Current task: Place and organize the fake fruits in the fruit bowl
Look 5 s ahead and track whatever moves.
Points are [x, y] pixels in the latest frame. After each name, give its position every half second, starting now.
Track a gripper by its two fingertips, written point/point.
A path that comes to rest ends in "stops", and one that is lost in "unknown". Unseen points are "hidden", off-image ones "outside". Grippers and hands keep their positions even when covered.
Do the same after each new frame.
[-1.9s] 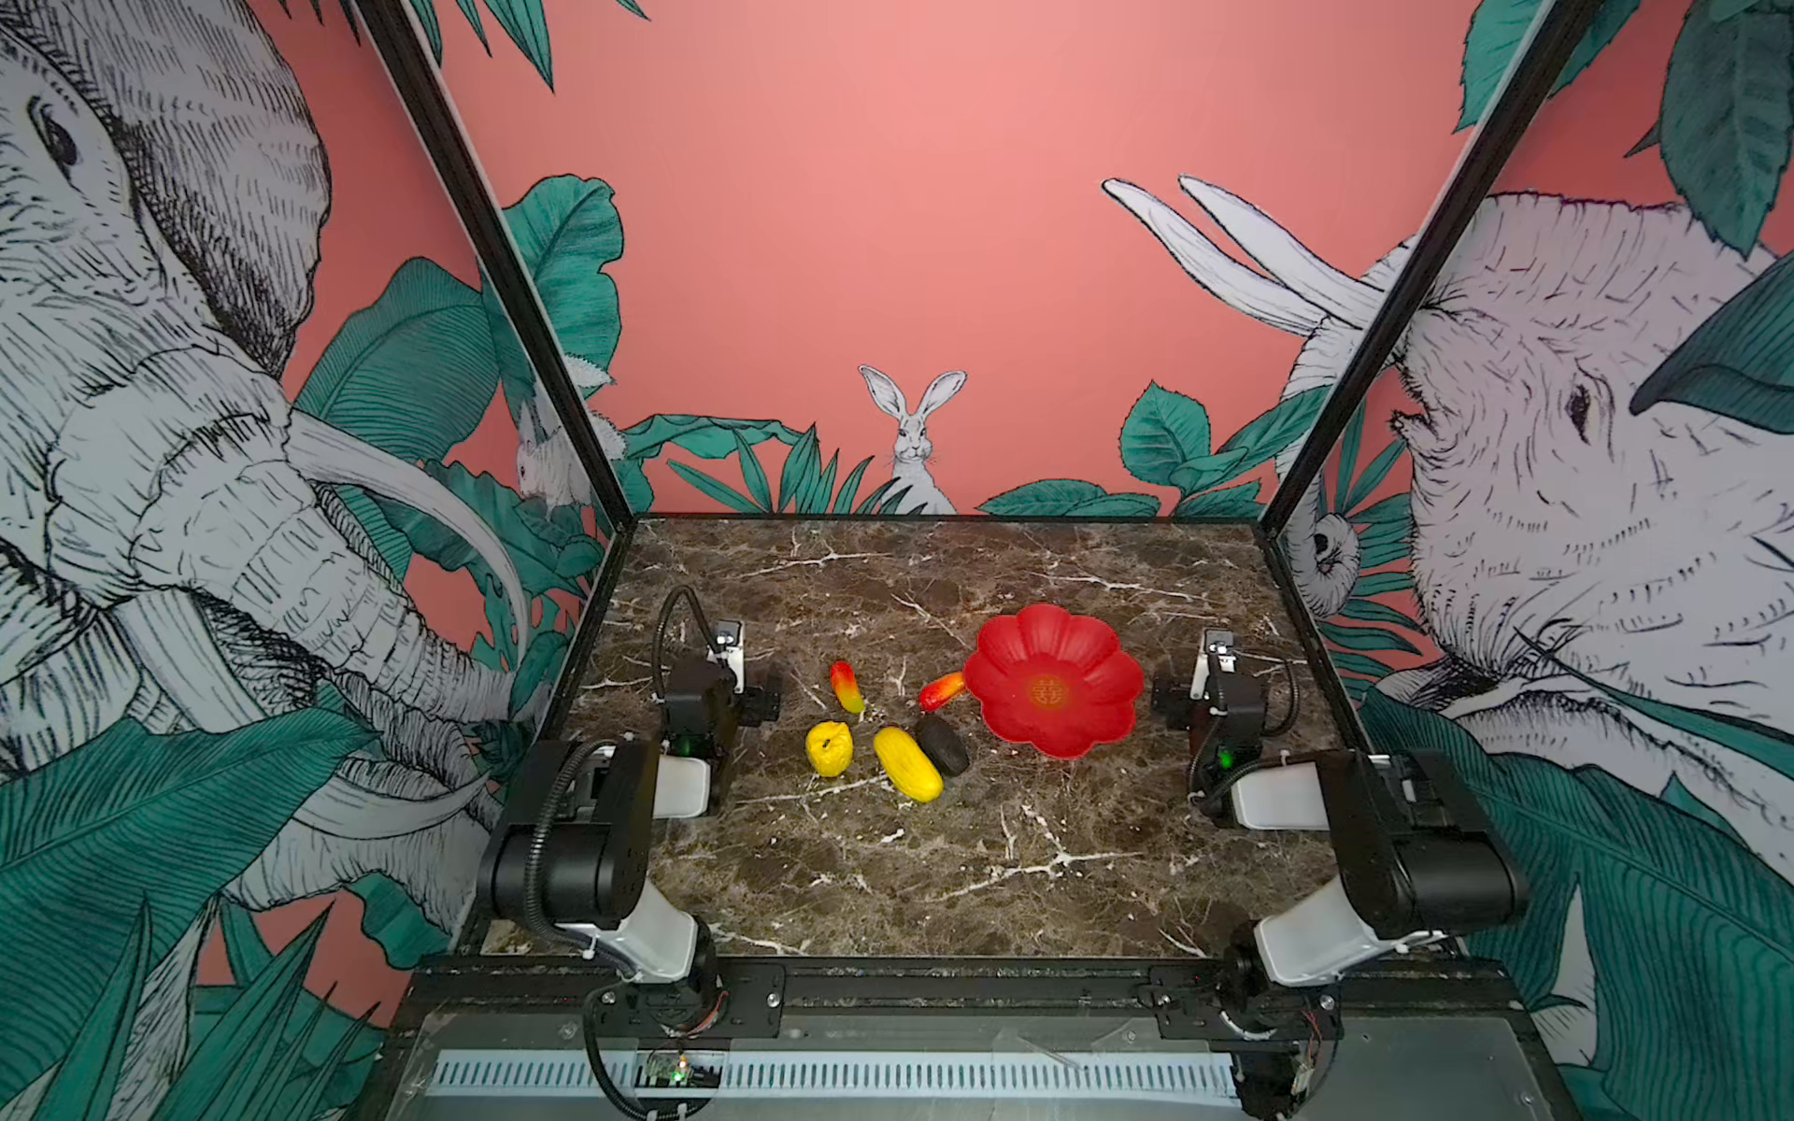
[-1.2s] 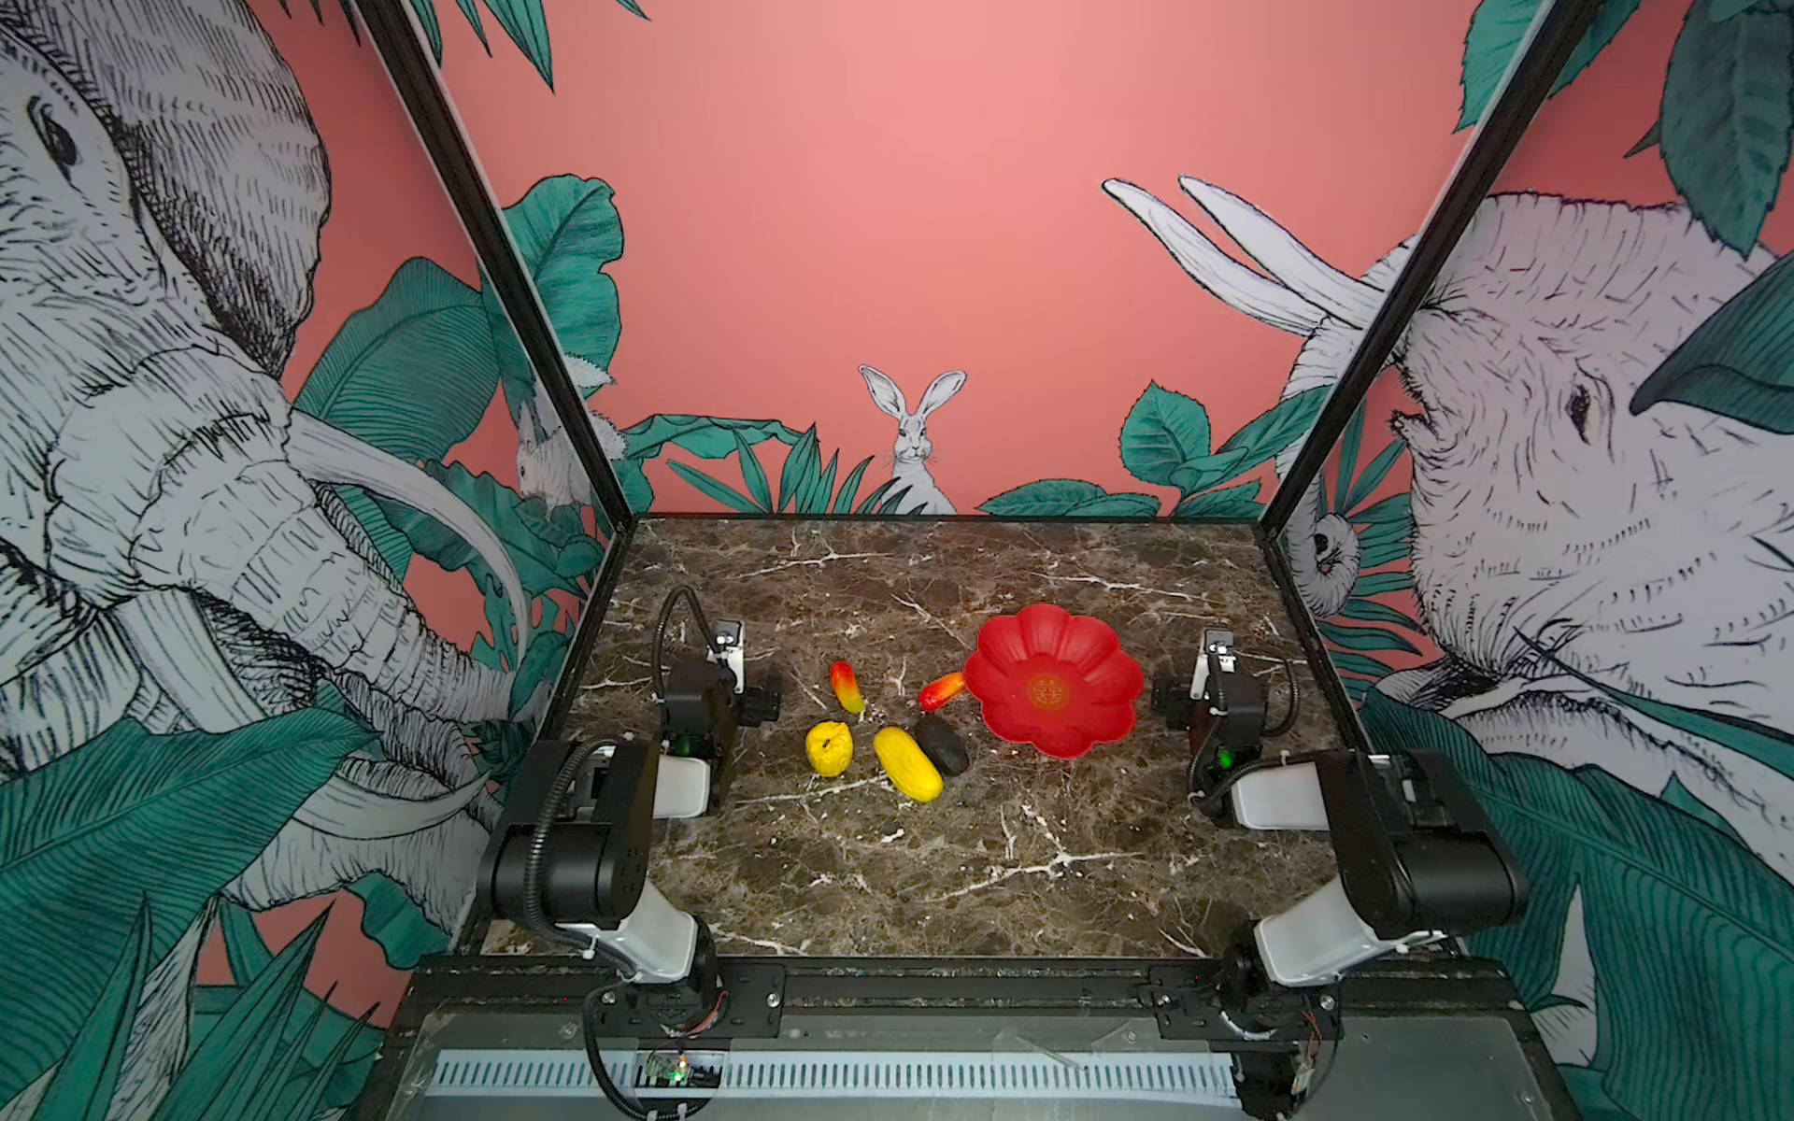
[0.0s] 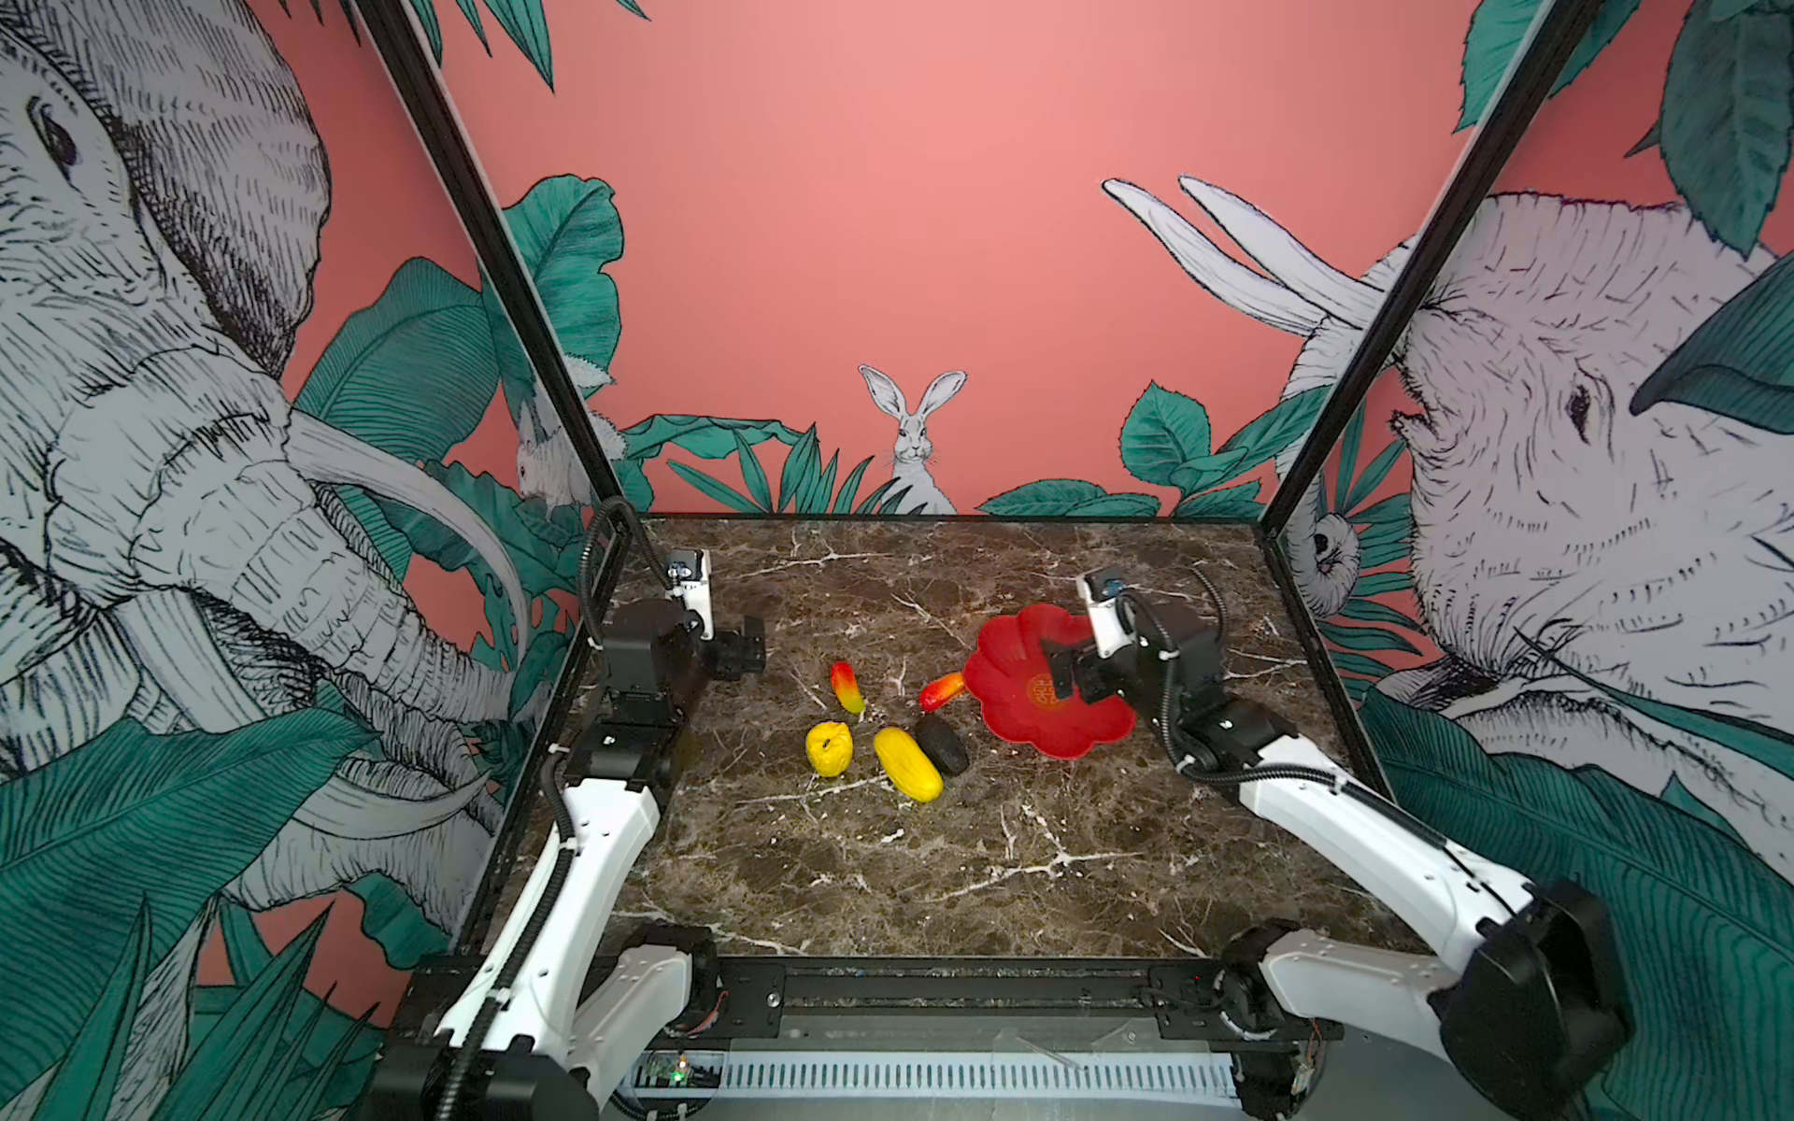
dark avocado: [942, 743] [941, 744] [939, 745] [930, 739] [928, 737] [928, 739] [928, 740] [930, 738] [957, 690] [1006, 679] [1054, 669]
left gripper: [673, 617]/[754, 617] [685, 641]/[763, 648] [698, 665]/[772, 680] stops
right gripper: [1043, 642]/[1118, 622] [984, 691]/[1047, 663] [926, 741]/[976, 704] [912, 749]/[955, 714] [911, 748]/[946, 721] [911, 750]/[945, 723] [911, 751]/[945, 723] [913, 749]/[945, 723] [940, 701]/[972, 676] [989, 687]/[1022, 668] [1037, 673]/[1073, 659]

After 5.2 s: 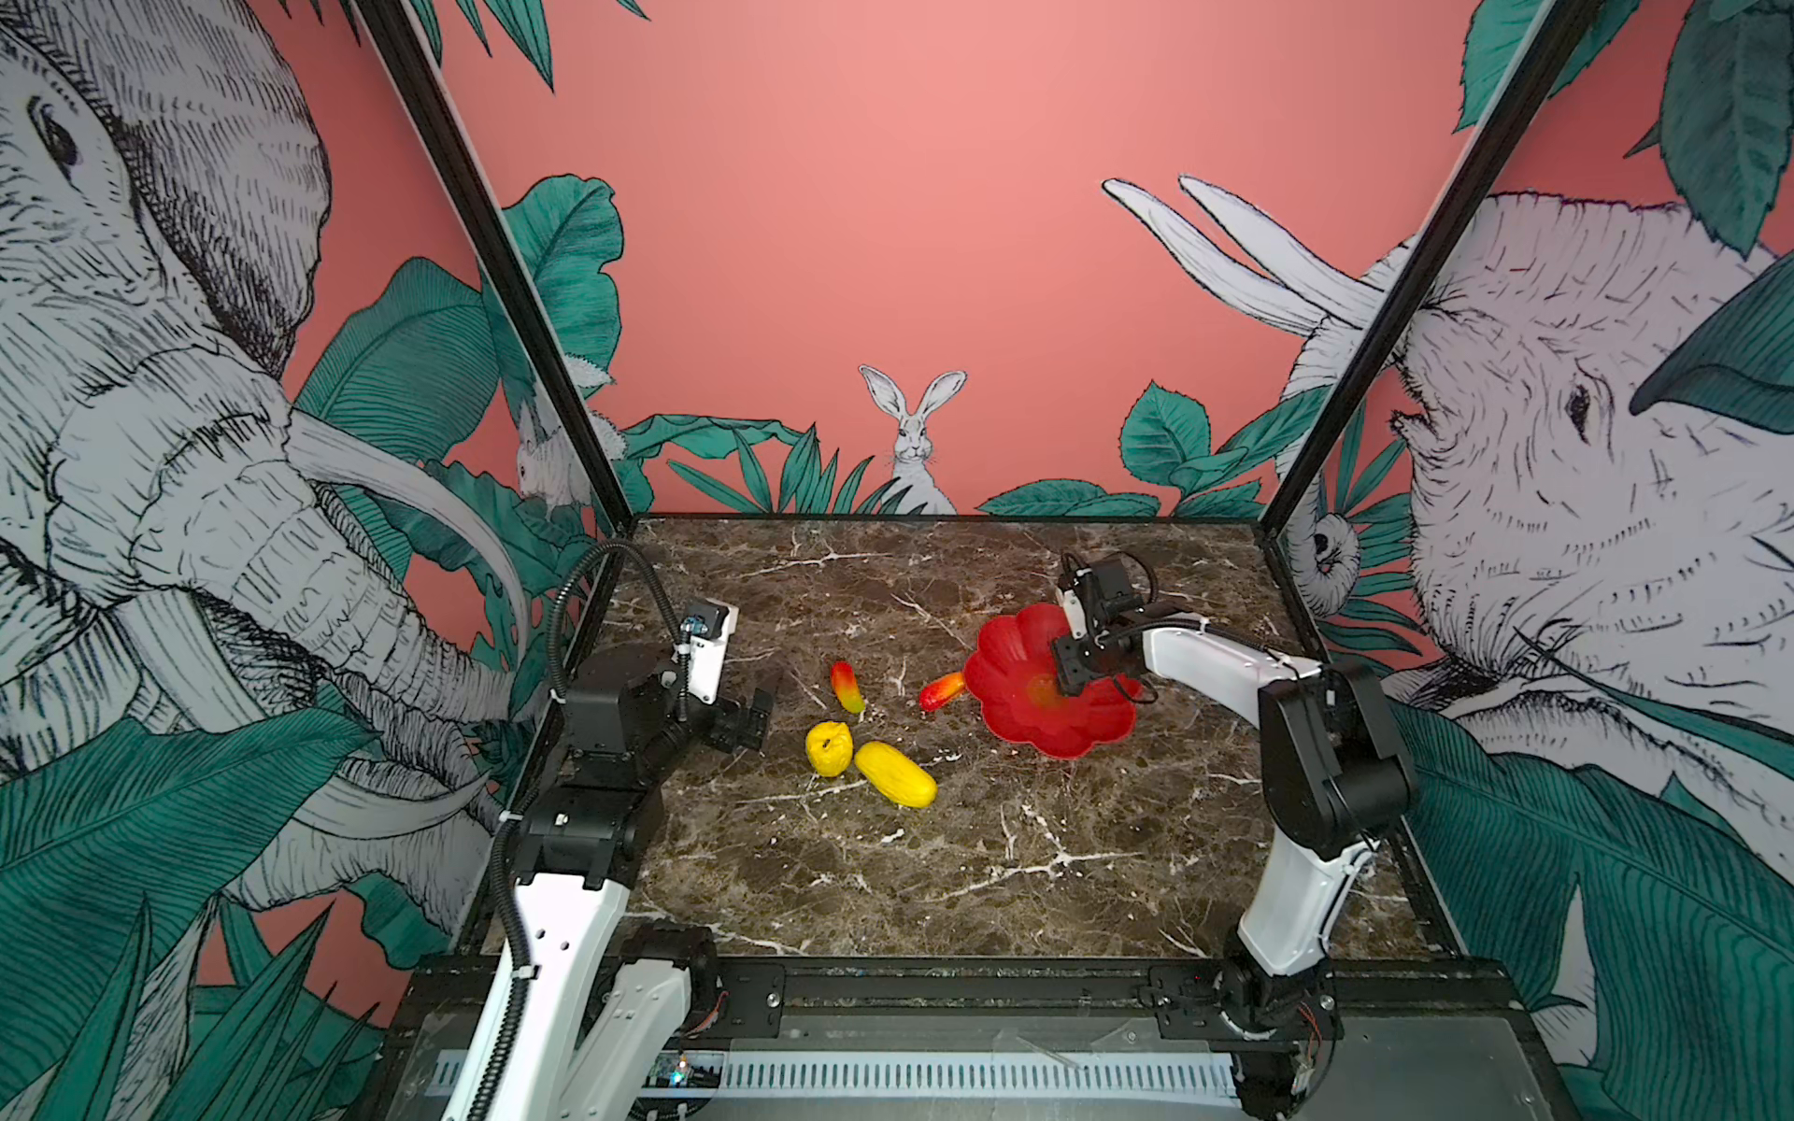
right gripper: [1057, 667]/[1093, 656] [987, 659]/[1048, 617] [950, 717]/[950, 656] [939, 716]/[940, 660] [936, 714]/[938, 663] [935, 712]/[935, 665] [932, 711]/[932, 671] [930, 708]/[930, 678] [928, 706]/[928, 678] [964, 694]/[975, 669] [1000, 682]/[1022, 660]

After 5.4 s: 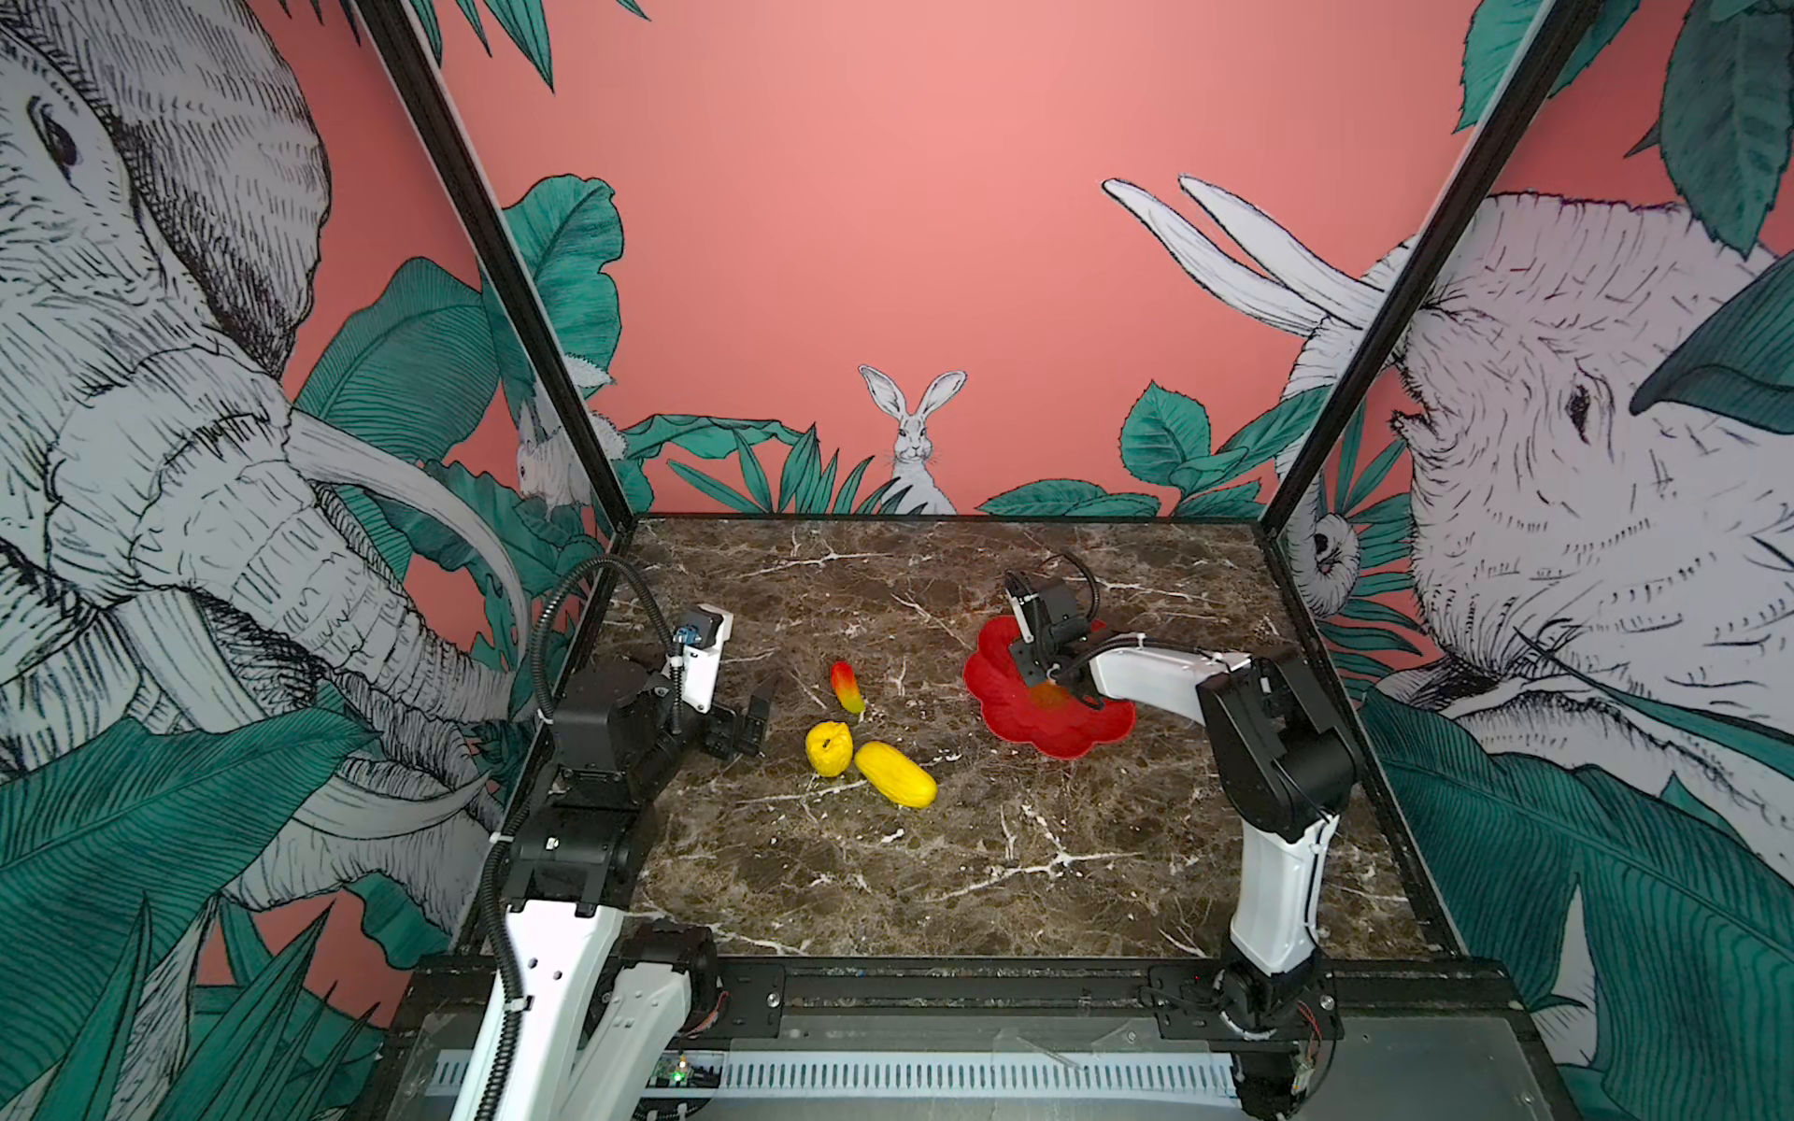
oblong yellow fruit: [897, 773] [897, 773] [897, 773] [897, 773] [904, 753] [959, 703] [1035, 677] [1027, 682] stops
right gripper: [1029, 673]/[1060, 653] [977, 684]/[1029, 649] [890, 748]/[936, 702] [880, 788]/[918, 746] [895, 773]/[925, 736] [951, 723]/[982, 690] [1023, 696]/[1060, 671] [1016, 699]/[1052, 676] [1006, 703]/[1059, 672] [995, 687]/[1057, 653] [866, 726]/[922, 684]

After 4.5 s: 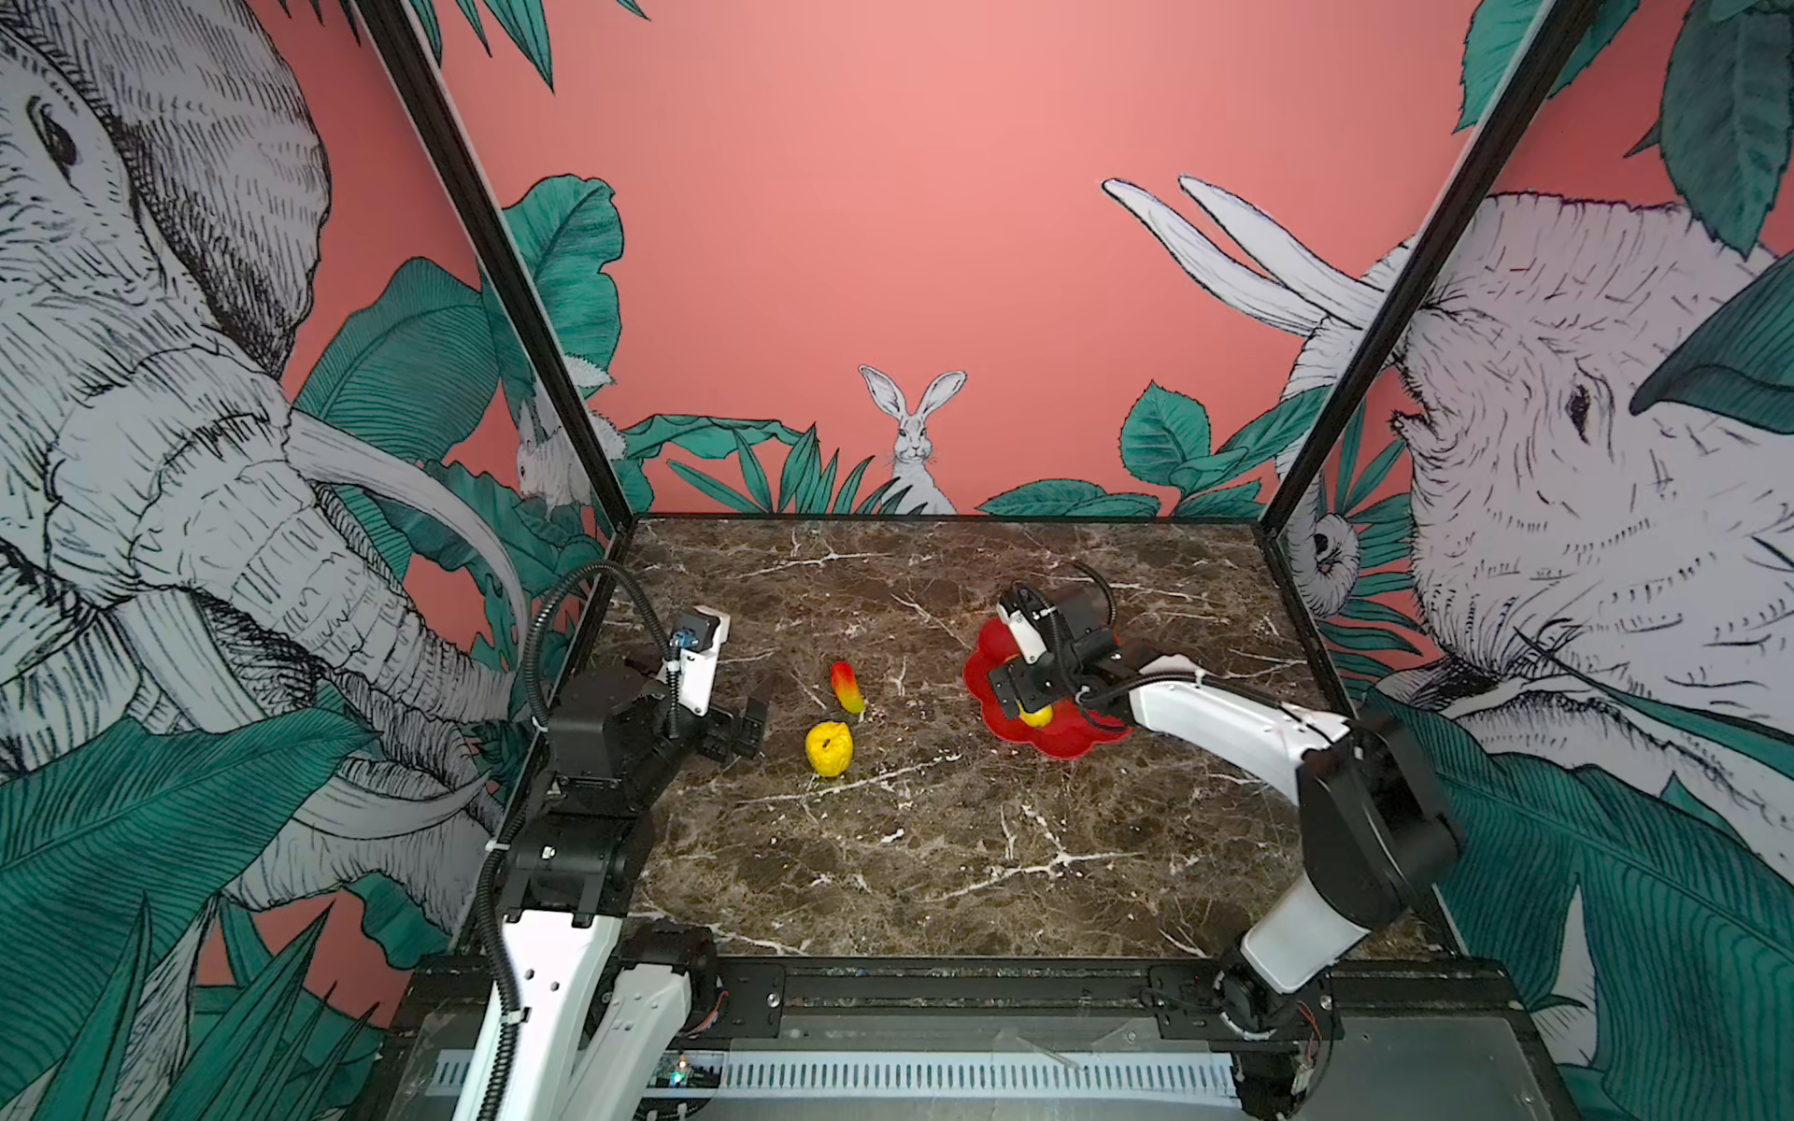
round yellow apple: [830, 748] [830, 748] [830, 748] [832, 743] [896, 706] [1046, 699] [1087, 714] [1076, 711] [1068, 698] stops
right gripper: [995, 687]/[1057, 653] [866, 726]/[922, 684] [810, 762]/[861, 720] [815, 760]/[853, 725] [881, 725]/[918, 691] [1027, 713]/[1068, 689] [1067, 723]/[1109, 703] [1056, 722]/[1098, 703] [1051, 706]/[1093, 689] [1051, 700]/[1093, 685] [1046, 698]/[1104, 675]

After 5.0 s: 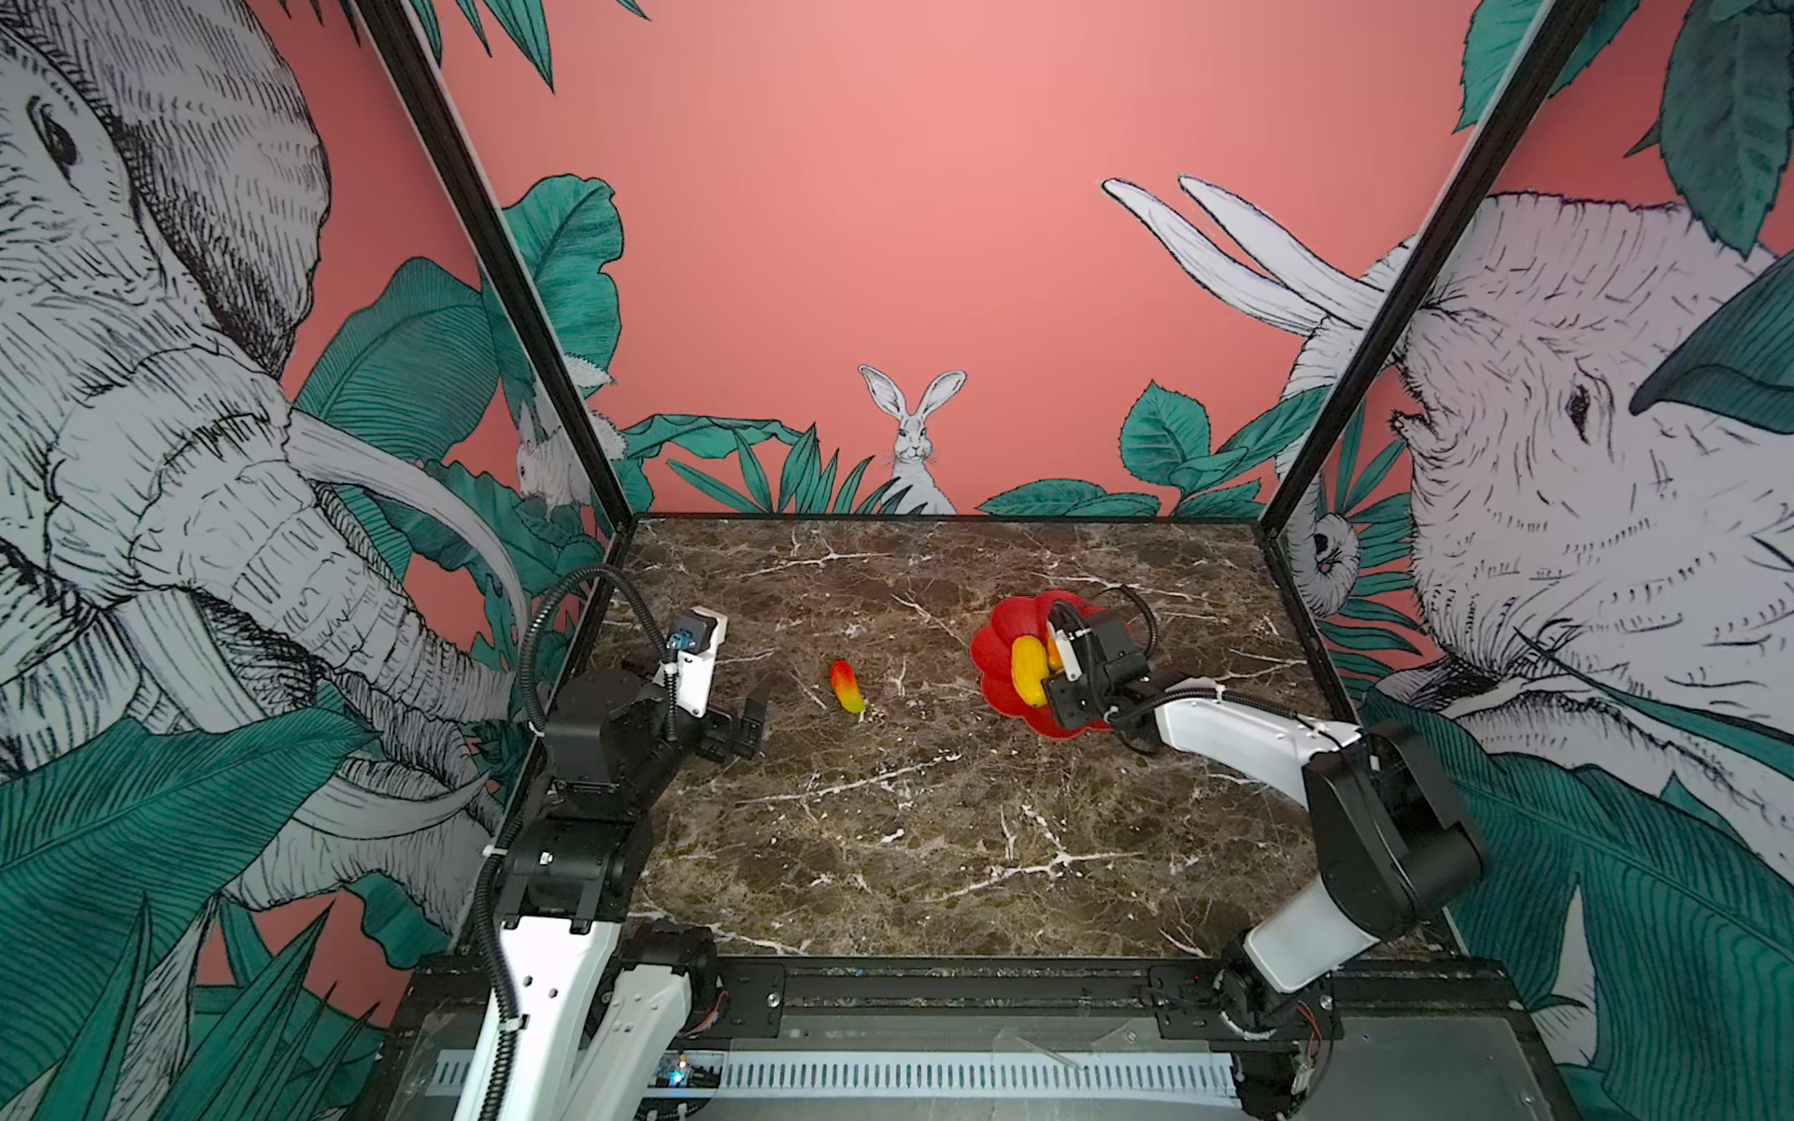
small red-yellow mango: [844, 687] [844, 687] [844, 687] [844, 687] [844, 687] [844, 687] [844, 687] [841, 687] [978, 619] hidden hidden
right gripper: [1046, 698]/[1104, 675] [1033, 679]/[1100, 652] [956, 658]/[1019, 621] [850, 684]/[902, 645] [830, 695]/[880, 659] [828, 701]/[869, 667] [833, 701]/[858, 675] [833, 701]/[855, 675] [967, 633]/[995, 614] [1082, 692]/[1113, 692] [1088, 692]/[1118, 692]

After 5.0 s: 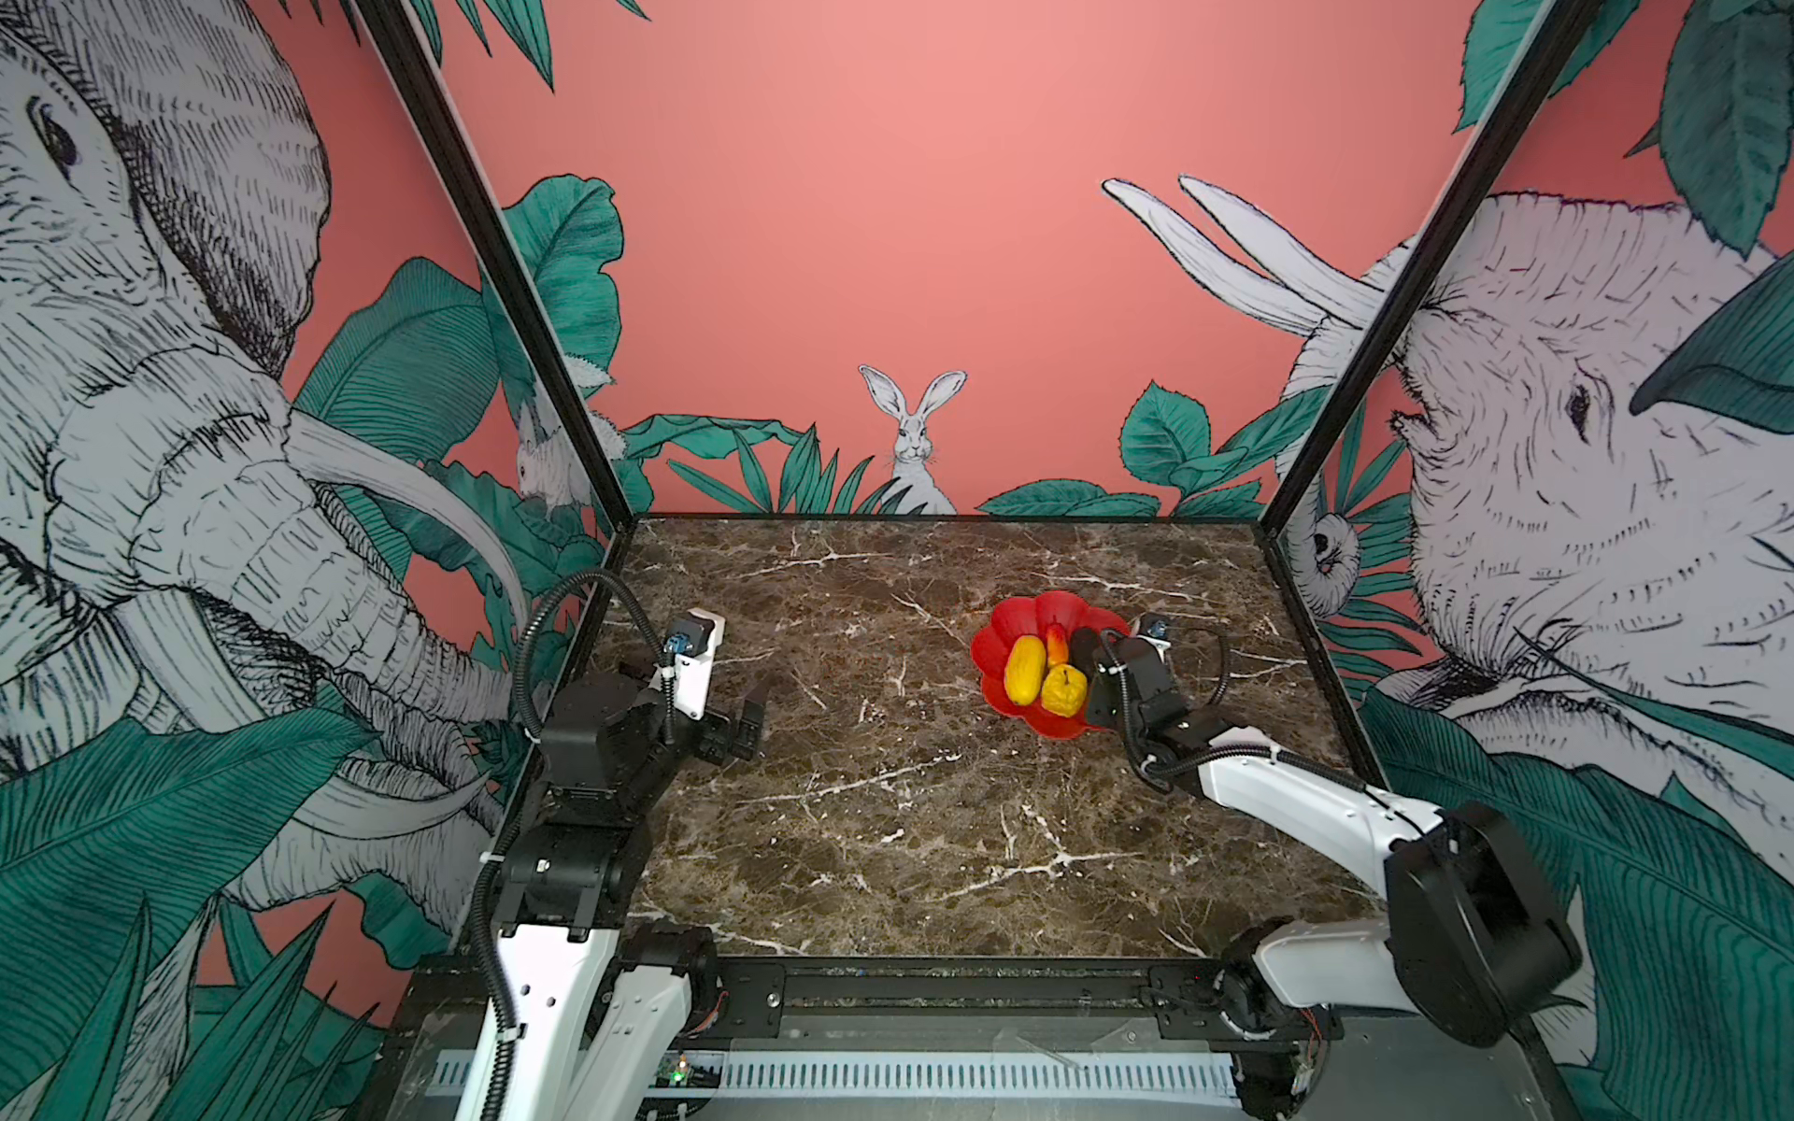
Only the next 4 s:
left gripper: [692, 670]/[762, 684] [692, 670]/[762, 684] [692, 670]/[762, 684] [686, 657]/[760, 665] [680, 646]/[757, 646] [688, 660]/[757, 660] stops
right gripper: [1088, 692]/[1118, 692] [1085, 695]/[1116, 695] [1083, 693]/[1122, 695] [1135, 687]/[1192, 692] [1192, 681]/[1267, 690] [1163, 683]/[1234, 692] [1158, 674]/[1228, 680] stops

